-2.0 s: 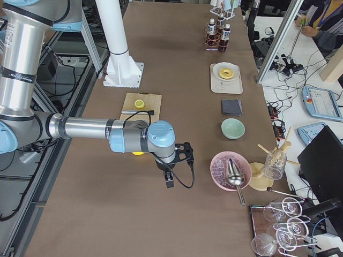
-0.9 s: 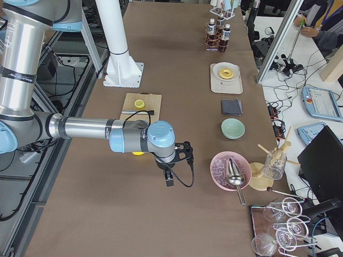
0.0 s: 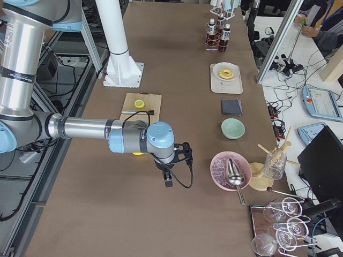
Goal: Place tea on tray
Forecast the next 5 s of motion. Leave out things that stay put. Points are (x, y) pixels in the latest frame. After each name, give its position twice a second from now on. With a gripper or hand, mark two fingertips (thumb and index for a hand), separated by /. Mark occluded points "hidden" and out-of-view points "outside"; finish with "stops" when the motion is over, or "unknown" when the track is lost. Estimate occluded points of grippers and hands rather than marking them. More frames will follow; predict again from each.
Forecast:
robot's left gripper: outside/(188, 1) outside/(187, 1) outside/(186, 2) outside/(186, 2) outside/(188, 2) outside/(197, 3) (205, 4)/(204, 8) (209, 12)/(208, 16) (212, 16)/(211, 21) (213, 18)/(212, 23) (213, 21)/(212, 26)

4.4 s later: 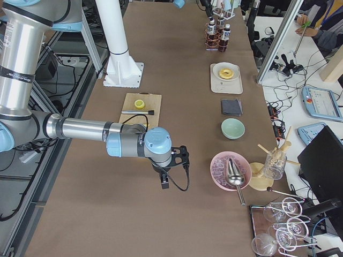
tea bottle with white cap: (211, 33) (211, 32) (211, 31) (211, 29) (211, 18) (205, 26) (197, 38) (189, 50) (184, 56) (180, 60) (176, 63)
reacher tool with green handle: (300, 41) (300, 41) (300, 41) (299, 41) (299, 40) (296, 41) (292, 42) (289, 43) stops
hand on the left: (307, 21)/(303, 25) (307, 21)/(303, 25) (307, 21)/(303, 25) (307, 21)/(303, 25) (307, 20)/(303, 24) (305, 20)/(301, 23) (302, 20)/(298, 23) (300, 20)/(296, 23) stops
robot's left gripper: (213, 17)/(212, 22) (213, 20)/(212, 25) (213, 23)/(212, 25) (212, 20)/(212, 22) (213, 6)/(213, 8) (213, 1)/(213, 3) (203, 15)/(203, 17) (191, 37)/(191, 40) (182, 48)/(182, 50) (179, 51)/(179, 54) (177, 53)/(177, 55)
robot's right gripper: (163, 165)/(166, 184) (163, 165)/(165, 184) (163, 164)/(166, 183) (163, 163)/(166, 182) (163, 163)/(166, 182) (165, 162)/(167, 180) (169, 156)/(171, 174) (174, 148)/(176, 166) (175, 146)/(177, 163) stops

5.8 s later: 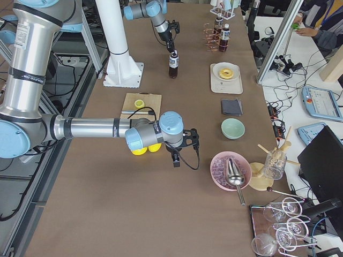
robot's left gripper: (175, 54)/(175, 57) (174, 53)/(174, 57) (175, 47)/(175, 54) (185, 33)/(184, 40) (192, 24)/(190, 31) (196, 17)/(194, 24) stops
robot's right gripper: (175, 146)/(177, 163) (175, 145)/(177, 162) (184, 129)/(186, 146) (191, 98)/(191, 113) (187, 72)/(185, 84) (179, 50)/(176, 61) (177, 46)/(175, 55) (175, 48)/(173, 56) stops

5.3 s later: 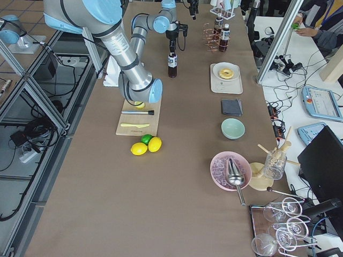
tea bottle with white cap: (173, 64) (177, 62) (182, 61) (193, 62) (218, 70) (231, 74) (232, 75) (231, 76) stops
hand on the left: (299, 21)/(295, 24) (299, 21)/(295, 24) (299, 21)/(295, 24) (299, 21)/(295, 24) (299, 21)/(295, 24) (303, 21)/(299, 24) (310, 22)/(306, 26) (312, 24)/(308, 27) stops
robot's left gripper: (197, 15)/(195, 21) (197, 15)/(195, 21) (197, 15)/(195, 21) (197, 16)/(195, 21) (197, 15)/(195, 21) (197, 15)/(195, 20) (197, 15)/(195, 20) (197, 15)/(195, 20) (197, 15)/(195, 20) (196, 14)/(194, 18) (196, 5)/(194, 10)
robot's right gripper: (174, 50)/(174, 56) (174, 51)/(174, 55) (177, 46)/(177, 49) (196, 46)/(196, 49) (225, 53)/(226, 57) (238, 64)/(239, 67) (238, 62)/(238, 65) (234, 62)/(235, 65) (234, 61)/(235, 67) (236, 57)/(238, 68) (223, 79)/(227, 90)

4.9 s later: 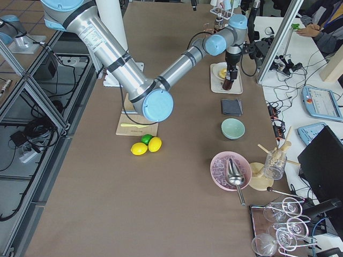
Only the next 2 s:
hand on the left: (314, 26)/(310, 28) (309, 25)/(305, 27) (304, 24)/(300, 26) (300, 22)/(295, 25) (302, 21)/(297, 25)
robot's left gripper: (196, 8)/(195, 12) (194, 2)/(192, 7) outside/(190, 4) outside/(189, 2) outside/(188, 1)
robot's right gripper: (228, 71)/(231, 82) (207, 108)/(211, 121) (190, 139)/(195, 154) (182, 149)/(187, 166) (179, 153)/(184, 170)

